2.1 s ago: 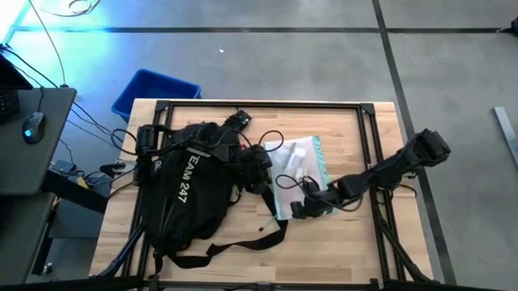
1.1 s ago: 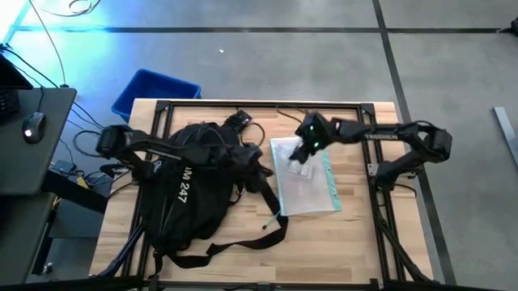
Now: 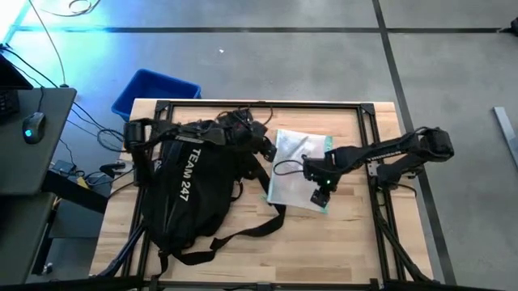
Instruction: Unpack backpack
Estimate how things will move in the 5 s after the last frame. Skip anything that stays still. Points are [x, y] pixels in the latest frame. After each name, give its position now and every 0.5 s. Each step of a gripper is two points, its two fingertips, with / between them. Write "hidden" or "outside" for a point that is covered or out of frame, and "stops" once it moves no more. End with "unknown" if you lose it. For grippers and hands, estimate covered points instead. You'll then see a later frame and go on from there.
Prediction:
black TEAM 247 backpack: [192, 184] [192, 184] [192, 184] [192, 184] [192, 184] [195, 185] [200, 187] [202, 188] [204, 187] stops
translucent zip pouch with teal trim: [300, 170] [299, 171] [300, 175] [309, 190] [310, 190] [311, 190] [313, 190] [314, 190] [317, 189] [323, 188] [324, 188]
small clear plastic packet: [298, 162] [298, 162] [304, 166] [314, 184] [315, 184] [315, 184] [316, 184] [316, 184] [319, 182] [324, 179] [325, 179]
robot's left gripper: [274, 146]/[274, 146] [282, 171]/[282, 171] [276, 160]/[276, 160] [272, 161]/[272, 161] [244, 198]/[244, 199] [255, 194]/[259, 194] [265, 196]/[271, 195] [265, 191]/[270, 190] [270, 190]/[271, 190] [289, 179]/[289, 179] [293, 178]/[293, 178]
robot's right gripper: [318, 201]/[322, 195] [313, 162]/[317, 159] [324, 180]/[325, 180] [325, 204]/[325, 204] [319, 184]/[319, 184] [316, 184]/[316, 184] [315, 183]/[315, 183] [313, 180]/[313, 180] [312, 178]/[312, 178] [302, 176]/[302, 174] [300, 178]/[296, 170]

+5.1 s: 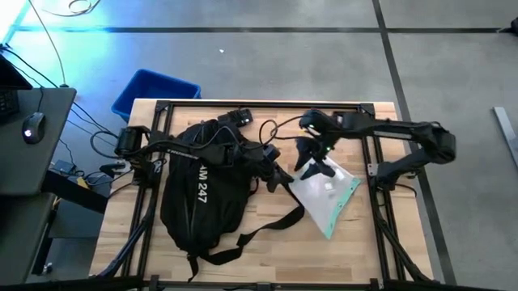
translucent zip pouch with teal trim: [324, 188] [318, 202] [306, 177] [308, 166] [307, 168] [306, 171] [306, 173] [305, 173] [304, 175] [302, 178] [301, 180]
small clear plastic packet: [325, 179] [324, 192] hidden hidden hidden hidden hidden hidden hidden hidden hidden
robot's left gripper: [293, 180]/[293, 180] [282, 189]/[282, 189] [273, 153]/[273, 153] [264, 162]/[265, 169] [270, 170]/[272, 181] [270, 166]/[273, 175] [271, 167]/[273, 177] [272, 165]/[273, 173] [273, 168]/[273, 174] [274, 171]/[274, 171] [278, 172]/[278, 172]
robot's right gripper: [301, 180]/[296, 173] [306, 189]/[305, 189] [308, 150]/[308, 150] [305, 168]/[305, 168] [299, 165]/[299, 165] [294, 174]/[294, 174] [292, 176]/[292, 176] [292, 176]/[292, 176] [292, 176]/[292, 176] [290, 178]/[290, 175] [283, 183]/[282, 175]

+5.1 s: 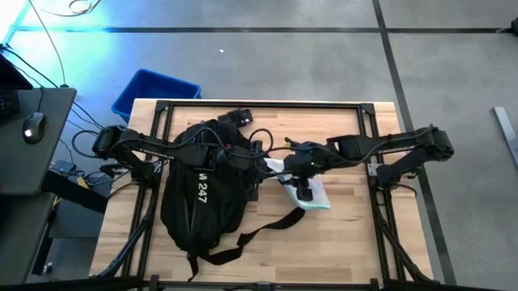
translucent zip pouch with teal trim: [301, 181] [302, 184] [303, 186] [304, 187] [303, 185] [296, 178] [289, 170] [281, 173] [275, 178] stops
robot's left gripper: [277, 173]/[277, 173] [274, 169]/[274, 169] [274, 176]/[274, 176] [279, 176]/[278, 183] [278, 176]/[278, 177] [269, 164]/[269, 164] [254, 168]/[254, 168] [245, 183]/[245, 184] [234, 190]/[233, 198] [237, 190]/[237, 199] [253, 187]/[253, 197]
robot's right gripper: [282, 183]/[281, 176] [282, 182]/[282, 182] [286, 186]/[286, 186] [286, 185]/[286, 185] [289, 186]/[289, 185] [304, 194]/[304, 194] [330, 203]/[330, 203] [335, 200]/[335, 200] [319, 204]/[319, 197] [315, 197]/[314, 191] [307, 191]/[307, 191]

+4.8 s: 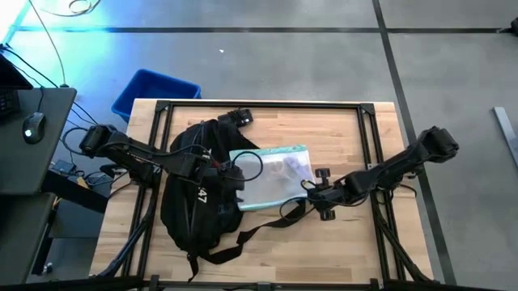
robot's left gripper: [244, 190]/[243, 200] [259, 185]/[259, 195] [271, 180]/[272, 189] [288, 174]/[290, 183] [285, 167]/[287, 171] [286, 171]/[286, 172] [289, 176]/[290, 180] [286, 166]/[287, 174] [286, 173]/[286, 174] [295, 166]/[295, 166] [297, 155]/[297, 155]
robot's right gripper: [312, 195]/[311, 194] [304, 179]/[304, 179] [299, 167]/[299, 167] [297, 167]/[297, 167] [294, 168]/[294, 168] [295, 169]/[295, 169] [296, 171]/[296, 171] [297, 172]/[297, 172] [298, 174]/[298, 174] [320, 177]/[320, 176] [297, 201]/[300, 195]

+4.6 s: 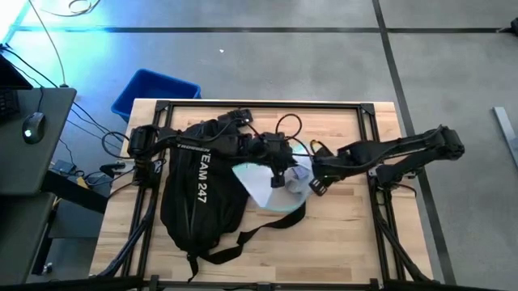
small clear plastic packet: [295, 178] [294, 174] hidden hidden hidden hidden hidden hidden [331, 159] [325, 142] [322, 138]
robot's left gripper: [298, 163]/[298, 163] [296, 154]/[296, 154] [295, 166]/[295, 166] [296, 172]/[296, 172] [299, 166]/[299, 166] [298, 167]/[298, 167] [297, 167]/[297, 167] [288, 164]/[288, 164] [287, 161]/[287, 161] [288, 168]/[288, 168] [288, 166]/[288, 166]
robot's right gripper: [320, 178]/[322, 176] [290, 203]/[294, 195] [305, 179]/[312, 174] [304, 187]/[309, 184] [307, 181]/[313, 180] [308, 173]/[315, 172] [298, 164]/[304, 163] [298, 165]/[299, 165] [338, 162]/[338, 162] [324, 145]/[325, 146] [315, 154]/[320, 150]

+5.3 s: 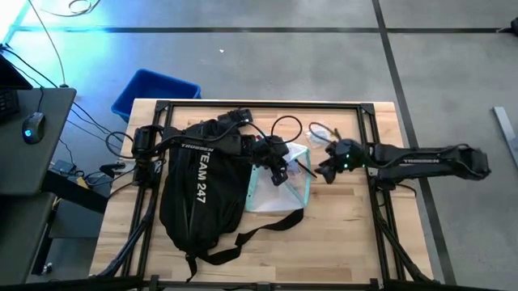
black pen: [304, 167] [304, 167] [304, 167] [304, 173] [306, 177] [313, 178] [316, 179] [318, 180] [326, 174] [318, 159] [305, 143]
robot's right gripper: [315, 170]/[318, 166] [310, 177]/[314, 172] [309, 178]/[311, 175] [310, 179]/[310, 178] [312, 184]/[312, 184] [334, 179]/[334, 179] [320, 182]/[322, 178] [312, 181]/[316, 177] [326, 176]/[327, 176] [309, 141]/[309, 141] [295, 131]/[295, 131]

